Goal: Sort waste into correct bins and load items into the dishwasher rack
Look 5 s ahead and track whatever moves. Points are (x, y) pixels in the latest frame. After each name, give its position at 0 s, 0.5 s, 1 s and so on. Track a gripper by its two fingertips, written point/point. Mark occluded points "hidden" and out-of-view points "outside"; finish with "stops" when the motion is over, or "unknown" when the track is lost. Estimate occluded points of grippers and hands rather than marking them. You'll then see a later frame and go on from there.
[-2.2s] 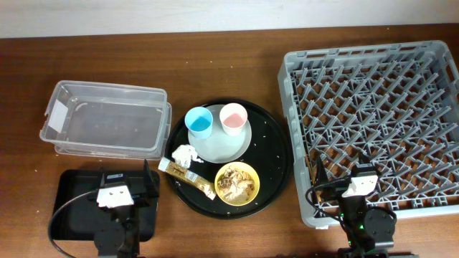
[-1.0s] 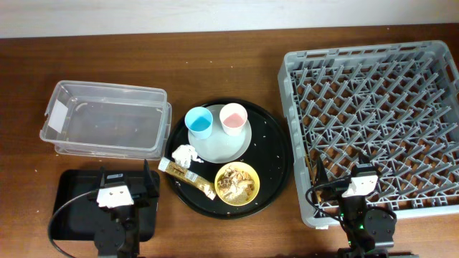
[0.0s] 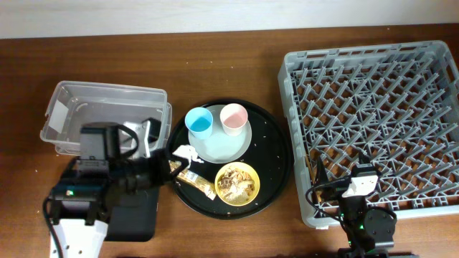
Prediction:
gold snack wrapper: (187, 178) (187, 178) (180, 183) (172, 190) (152, 196) (124, 203) (124, 203) (124, 203) (113, 179) (98, 144) hidden
robot's left gripper: (188, 159)/(189, 159) (187, 176)/(207, 168) (183, 187)/(200, 175) (188, 183)/(198, 176) (111, 218)/(117, 209) (113, 211)/(119, 203) (108, 208)/(132, 187) (115, 214)/(131, 192) (123, 207)/(128, 200) (93, 118)/(98, 109) (159, 156)/(181, 152)

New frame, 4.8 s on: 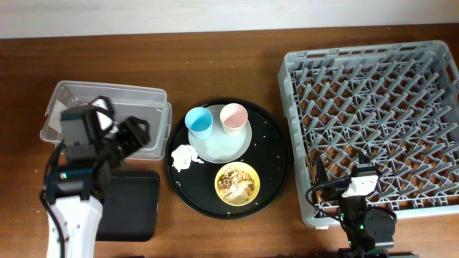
crumpled white napkin: (186, 156) hidden hidden hidden hidden hidden hidden (145, 133) stops
yellow bowl: (237, 183) (237, 183) (237, 183) (237, 183) (237, 183) (237, 183) (237, 183) (237, 183) (237, 183) (231, 182) (202, 177)
robot's left gripper: (122, 131)/(138, 118) (173, 153)/(197, 157) (180, 152)/(202, 165) (191, 161)/(191, 161) (182, 157)/(182, 157) (132, 118)/(150, 114) (200, 165)/(236, 171) (254, 173)/(269, 176) (256, 184)/(265, 187) (256, 189)/(257, 189) (223, 177)/(223, 177)

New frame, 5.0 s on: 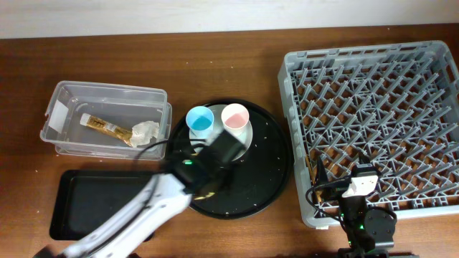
yellow bowl: (202, 177) (120, 184) (101, 187) (108, 195) (115, 204) (120, 209) (110, 203) (85, 188) (69, 167) (153, 152) (211, 174)
food scraps: hidden (115, 189) (102, 212) stops
robot's left gripper: (223, 177)/(223, 177) (129, 171)/(129, 171) (93, 180)/(93, 180) (95, 178)/(95, 178) (92, 180)/(90, 173) (120, 186)/(135, 178) (130, 206)/(138, 200) (114, 179)/(114, 179) (94, 164)/(94, 164) (162, 158)/(162, 158) (238, 179)/(238, 179)

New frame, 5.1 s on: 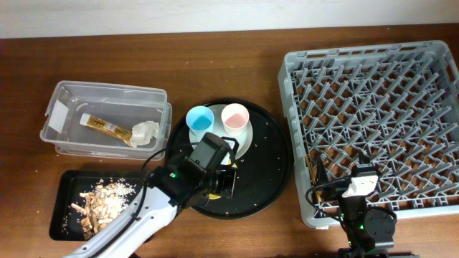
yellow bowl: (217, 178) (228, 178) (222, 182) (222, 182) (222, 182) (222, 182) (222, 182) (226, 180) (230, 178) (234, 176) (308, 110)
robot's left gripper: (234, 179)/(234, 179) (217, 171)/(232, 173) (189, 174)/(204, 173) (188, 179)/(205, 176) (187, 181)/(210, 177) (191, 180)/(207, 177) (194, 175)/(194, 175) (98, 173)/(138, 154) stops
robot's right gripper: (320, 157)/(358, 154) (320, 157)/(358, 154) (320, 157)/(358, 154) (312, 159)/(349, 150) (330, 179)/(373, 167) (326, 190)/(367, 180) (306, 181)/(335, 171) (240, 178)/(253, 168) (202, 200)/(212, 188) (216, 194)/(219, 190) (299, 116)/(299, 116)

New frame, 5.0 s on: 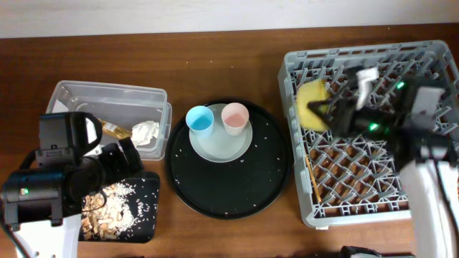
yellow bowl: (313, 105) (358, 92) (359, 99) stops
pink cup: (235, 119) (235, 119) (235, 119) (245, 119) (271, 118) (298, 118) (316, 132) hidden (316, 135) hidden hidden
blue cup: (200, 121) (200, 121) (200, 121) (200, 121) (200, 121) (200, 121) (199, 121) (199, 121) (199, 121) hidden (242, 101)
robot's left gripper: (98, 174)/(138, 155) (97, 174)/(137, 154) (97, 174)/(137, 154) (97, 174)/(137, 154) (97, 174)/(137, 154) (97, 174)/(137, 154) (97, 174)/(137, 154) (97, 174)/(137, 155) (97, 168)/(136, 148) (215, 120)/(228, 121) (236, 99)/(236, 99)
robot's right gripper: (306, 109)/(306, 109) (369, 90)/(368, 93) (318, 73)/(323, 74) (223, 130)/(237, 116) (227, 127)/(227, 127) (299, 113)/(299, 113) (334, 135)/(336, 139) (234, 125)/(249, 112) (225, 114)/(248, 107) (307, 130)/(346, 130) (270, 145)/(290, 125)

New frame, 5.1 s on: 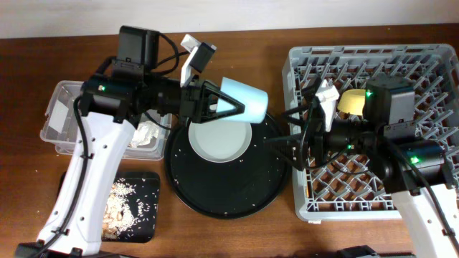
blue cup: (242, 101) (264, 118) (270, 110) (308, 90) hidden hidden (311, 105) stops
pale grey plate: (220, 133) (220, 133) (220, 133) (220, 133) (220, 133) (218, 141) (292, 126) (405, 93) hidden (393, 97) (393, 97)
robot's left gripper: (243, 108)/(243, 108) (263, 128)/(263, 128) (221, 86)/(230, 93) (179, 112)/(194, 112) (178, 116)/(194, 115) (172, 129)/(188, 128) (165, 134)/(197, 131) stops
robot's right gripper: (266, 143)/(281, 116) (266, 143)/(271, 109) (271, 124)/(281, 108) (305, 89)/(325, 85) (304, 96)/(334, 92) (235, 132)/(255, 126) (274, 108)/(274, 108) (453, 85)/(453, 85) (383, 100)/(424, 87) (305, 97)/(335, 98) (342, 216)/(395, 194)

